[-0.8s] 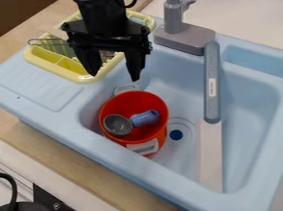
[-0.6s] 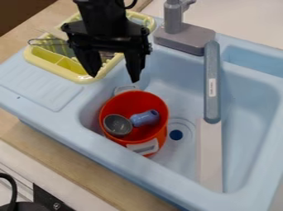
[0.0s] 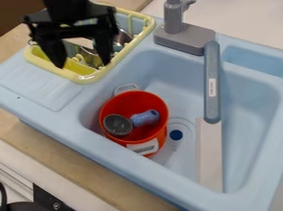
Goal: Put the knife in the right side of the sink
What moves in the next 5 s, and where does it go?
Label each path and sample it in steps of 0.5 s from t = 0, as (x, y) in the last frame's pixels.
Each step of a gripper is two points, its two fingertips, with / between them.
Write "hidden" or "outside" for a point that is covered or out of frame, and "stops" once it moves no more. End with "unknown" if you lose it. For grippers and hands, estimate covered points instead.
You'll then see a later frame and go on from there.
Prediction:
toy knife with teal handle: (81, 41) (81, 41) (81, 41) (82, 40) (82, 39) (83, 38) (85, 37) (91, 37) (96, 37) hidden hidden
black robot gripper: (61, 68)/(106, 65) (31, 54)/(73, 42) (29, 48)/(67, 34) (34, 44)/(69, 28) (46, 42)/(80, 25) (50, 42)/(75, 30) (55, 39)/(71, 31) (65, 32)/(74, 27) (78, 33)/(86, 30) (94, 46)/(102, 44) (109, 59)/(118, 57)

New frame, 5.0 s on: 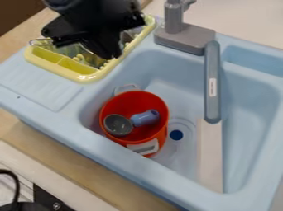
toy knife with teal handle: hidden hidden hidden hidden (141, 89) (137, 91) (132, 93) (132, 93) (134, 93) (136, 93) (137, 93)
gray scoop with blue handle: (130, 122) (130, 122) (130, 122) (130, 122) (130, 122) (131, 125) (133, 128) stops
black robot gripper: (109, 59)/(118, 57) (128, 81)/(139, 80) (134, 96)/(146, 96) (143, 106)/(155, 105) (138, 107)/(150, 107) (130, 109)/(140, 109) (119, 110)/(135, 110) (107, 104)/(134, 102) (97, 96)/(134, 92) (88, 88)/(133, 81) (82, 84)/(133, 75)

